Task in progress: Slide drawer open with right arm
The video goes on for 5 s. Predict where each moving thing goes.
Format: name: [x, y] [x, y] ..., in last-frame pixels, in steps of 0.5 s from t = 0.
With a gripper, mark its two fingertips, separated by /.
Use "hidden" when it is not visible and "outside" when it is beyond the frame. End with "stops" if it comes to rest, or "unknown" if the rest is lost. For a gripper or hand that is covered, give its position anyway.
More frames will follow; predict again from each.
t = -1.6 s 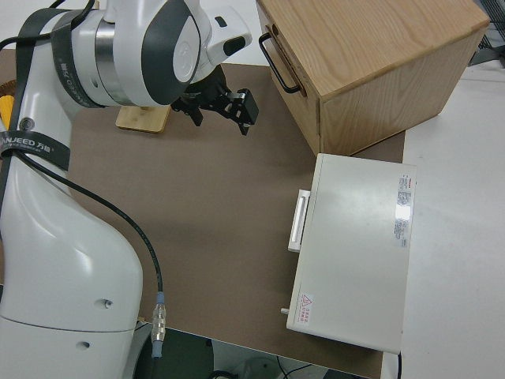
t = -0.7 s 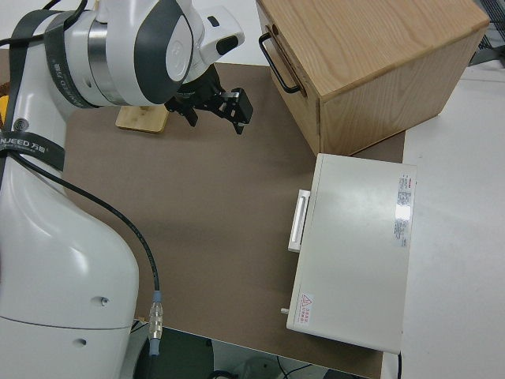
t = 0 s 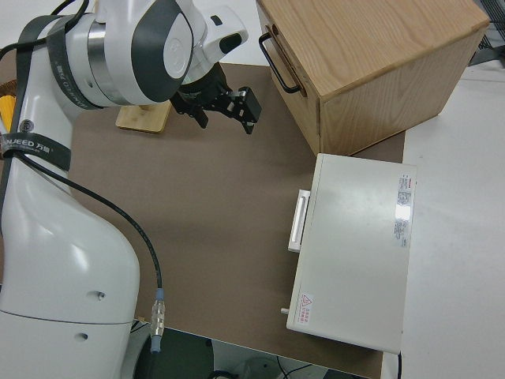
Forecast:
robot's right gripper: [250, 131]/[208, 125] [257, 124]/[218, 126] [253, 102]/[221, 118] [256, 73]/[235, 100] [259, 51]/[248, 85] [255, 37]/[254, 73] [255, 33]/[258, 68] [243, 38]/[247, 71] [219, 54]/[226, 82] [221, 60]/[229, 87] [241, 48]/[249, 75]

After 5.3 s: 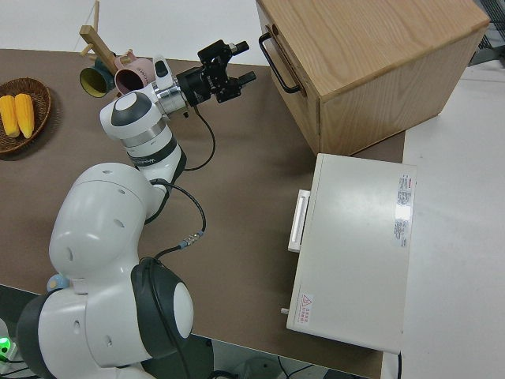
wooden drawer with black handle: [341, 44] [341, 44] [341, 44] [336, 46] [313, 57] [289, 68] [268, 78] [254, 84] [245, 88] [238, 91] [239, 92]
small green carton: hidden hidden hidden hidden hidden hidden [251, 101] [235, 108] [225, 112] [217, 116] [220, 117]
robot's right gripper: [249, 44]/[256, 72] [263, 41]/[269, 69] [273, 40]/[277, 66] [280, 50]/[280, 56] [272, 53]/[273, 58] [233, 71]/[235, 76] [200, 87]/[203, 91] [188, 92]/[191, 97] [173, 98]/[175, 102] [169, 100]/[172, 105] [164, 99]/[169, 107]

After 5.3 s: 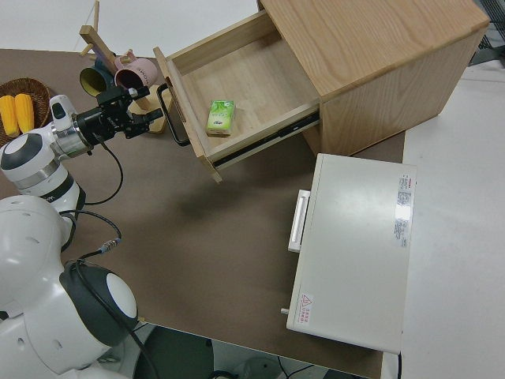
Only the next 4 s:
robot's right gripper: [150, 91]/[162, 110] [146, 88]/[160, 111] [145, 98]/[151, 120] [138, 111]/[128, 128] [145, 119]/[119, 126] [176, 126]/[142, 126] [209, 129]/[168, 126] [259, 137]/[214, 133] [250, 139]/[207, 131]

